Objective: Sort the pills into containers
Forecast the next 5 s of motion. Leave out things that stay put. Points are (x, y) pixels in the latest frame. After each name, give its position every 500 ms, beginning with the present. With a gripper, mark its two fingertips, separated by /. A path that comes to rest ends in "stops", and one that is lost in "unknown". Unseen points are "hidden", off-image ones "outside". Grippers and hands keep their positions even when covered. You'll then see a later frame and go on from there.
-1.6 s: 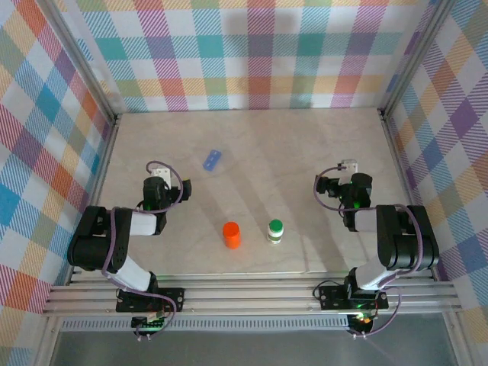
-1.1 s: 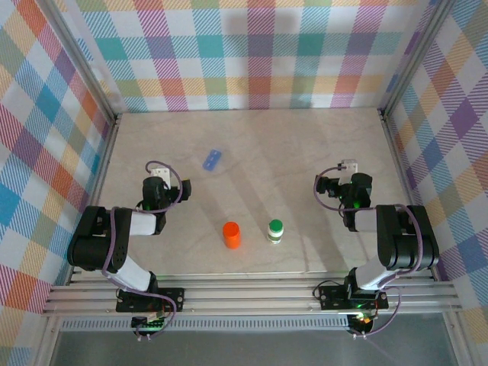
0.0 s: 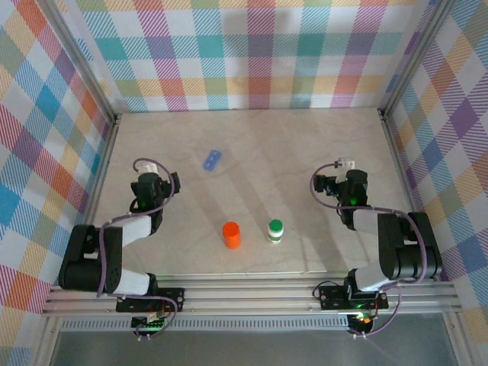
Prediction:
blue pill organizer: (212, 159) (212, 159) (212, 159) (212, 159) (219, 161) (226, 165) (243, 182) (246, 185) stops
robot's left gripper: (144, 181)/(170, 175) (145, 172)/(162, 159) (193, 151)/(209, 147) (205, 157)/(218, 155) (216, 160)/(227, 160) (222, 165)/(231, 167) (240, 181)/(250, 190) (211, 159)/(228, 165) (187, 169)/(206, 169) (187, 173)/(206, 172) (189, 175)/(207, 174)
robot's right gripper: (319, 174)/(344, 173) (314, 149)/(340, 152) (299, 162)/(322, 165) (296, 163)/(318, 166) (295, 165)/(317, 168) (296, 164)/(319, 167) (294, 161)/(317, 164) (269, 164)/(279, 147) (258, 178)/(256, 162) (253, 190)/(250, 177) (252, 191)/(250, 182)

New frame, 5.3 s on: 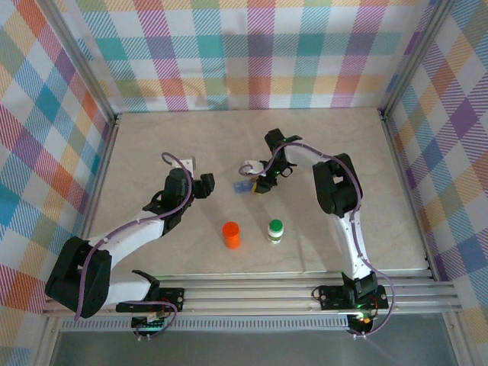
blue pill organizer: (246, 185) (256, 175) (257, 177) (257, 178) (258, 180) (259, 180) (258, 182) (257, 184) (256, 182) (255, 174) (253, 175)
robot's left gripper: (190, 176)/(208, 175) (218, 151)/(234, 160) (244, 167)/(249, 186) (246, 165)/(251, 187) (249, 170)/(252, 187) (249, 177)/(250, 185) (247, 167)/(249, 176) (242, 160)/(247, 169) (222, 151)/(233, 162) (178, 160)/(201, 160) (176, 163)/(198, 161)
robot's right gripper: (253, 191)/(251, 184) (263, 182)/(263, 174) (269, 185)/(269, 177) (267, 184)/(267, 176) (265, 188)/(264, 180) (263, 189)/(263, 181) (265, 189)/(264, 181) (262, 191)/(262, 182) (262, 189)/(262, 182) (261, 180)/(261, 173) (260, 180)/(259, 173)

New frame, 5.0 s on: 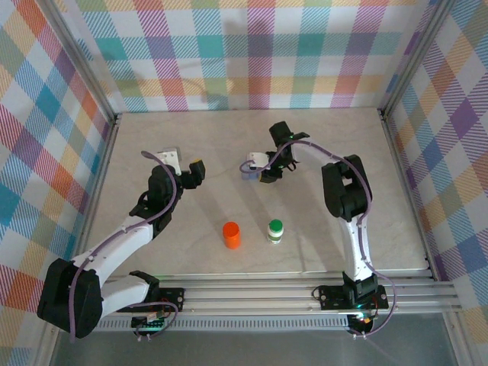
orange pill bottle: (232, 236) (232, 236) (232, 236) (232, 236) (235, 227) (244, 204) (253, 181) (257, 167) (255, 166) stops
orange bottle cap: (231, 230) (231, 230) (231, 230) (231, 230) (236, 220) (248, 197) (260, 173) (266, 159) (265, 157) stops
robot's left gripper: (176, 163)/(198, 161) (175, 164)/(197, 161) (163, 168)/(185, 162) (148, 181)/(169, 173) (147, 183)/(169, 175) (148, 185)/(170, 177) (182, 157)/(203, 155) (240, 157)/(247, 177) (252, 166)/(253, 186) (255, 167)/(256, 185) (257, 166)/(257, 183)
robot's right gripper: (260, 180)/(259, 173) (257, 181)/(257, 163) (244, 166)/(256, 152) (221, 221)/(227, 201) (226, 242)/(225, 219) (229, 239)/(228, 227) (257, 175)/(263, 167) (259, 165)/(263, 156) (254, 163)/(255, 153) (254, 167)/(255, 156) (254, 168)/(255, 157)

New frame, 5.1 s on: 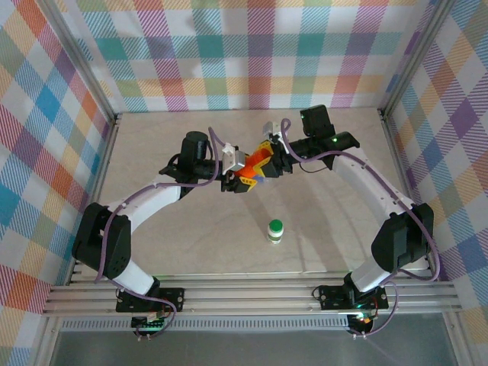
orange pill bottle: (252, 164) (250, 157) (246, 148) (246, 146) (241, 152) (233, 158) (225, 164) (210, 157) (190, 140) (174, 128) (175, 130)
orange bottle cap: (264, 156) (258, 148) (252, 138) (249, 135) (246, 141) (240, 148) (234, 156) (219, 147) (198, 129) (181, 116) (181, 118)
robot's left gripper: (257, 167)/(257, 182) (255, 163)/(257, 177) (244, 147)/(253, 157) (245, 150)/(255, 159) (249, 161)/(255, 173) (241, 180)/(236, 193) (235, 180)/(229, 192) (220, 156)/(216, 169) (193, 133)/(193, 147) (183, 133)/(183, 147) (183, 136)/(183, 150)
robot's right gripper: (254, 169)/(255, 158) (254, 166)/(258, 148) (251, 130)/(268, 128) (244, 132)/(256, 133) (243, 150)/(247, 146) (249, 173)/(246, 164) (253, 164)/(254, 142) (246, 147)/(258, 132) (262, 148)/(285, 135) (314, 180)/(340, 177) (320, 180)/(344, 179)

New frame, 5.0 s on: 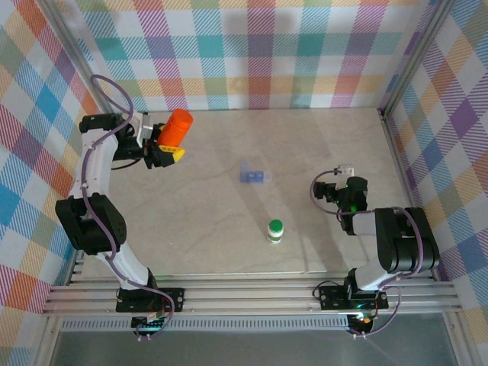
orange pill bottle: (175, 130) (174, 130) (207, 161) (214, 157) (222, 154) (227, 157) (242, 165) (249, 164) (252, 164) (251, 167) (251, 175)
orange bottle cap: (181, 118) (180, 119) (218, 153) (219, 147) (226, 143) (232, 147) (248, 156) (256, 154) (259, 155) (258, 157) (258, 167)
robot's left gripper: (183, 136)/(183, 150) (183, 137)/(183, 150) (206, 167)/(210, 178) (209, 164)/(219, 172) (219, 163)/(230, 170) (223, 163)/(233, 168) (240, 171)/(248, 181) (248, 167)/(255, 178) (252, 167)/(259, 178) (256, 171)/(260, 184) (254, 181)/(256, 195)
robot's right gripper: (319, 180)/(344, 179) (321, 176)/(346, 175) (321, 176)/(346, 175) (321, 176)/(346, 175) (321, 176)/(346, 175) (324, 156)/(350, 158) (276, 146)/(295, 151) (256, 152)/(272, 159) (254, 151)/(264, 155) (253, 161)/(257, 158) (257, 176)/(257, 169)

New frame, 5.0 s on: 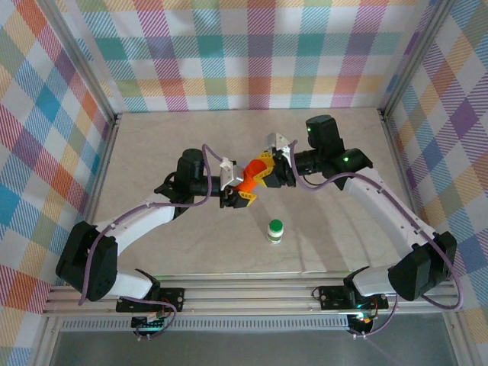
orange pill bottle: (251, 175) (252, 176) (253, 175) (251, 174) (249, 167) (246, 154) (246, 153) (245, 157) (245, 175) (240, 165) (235, 170)
orange bottle cap: (258, 167) (264, 169) (264, 166) (262, 165) (259, 159) (253, 145) (252, 143) (252, 147) (264, 153) (274, 144) (279, 156)
robot's left gripper: (254, 181)/(256, 195) (253, 180)/(255, 194) (253, 177)/(255, 192) (253, 179)/(254, 193) (249, 169)/(254, 182) (244, 155)/(252, 166) (244, 155)/(253, 166) (247, 161)/(254, 172) (250, 178)/(252, 192) (240, 169)/(247, 181) (230, 177)/(239, 186)
robot's right gripper: (256, 176)/(257, 168) (264, 177)/(264, 170) (265, 175)/(265, 166) (266, 177)/(267, 156) (262, 150)/(274, 133) (251, 134)/(269, 141) (242, 138)/(257, 143) (245, 148)/(253, 147) (259, 164)/(259, 152) (267, 153)/(271, 143) (271, 159)/(279, 155)

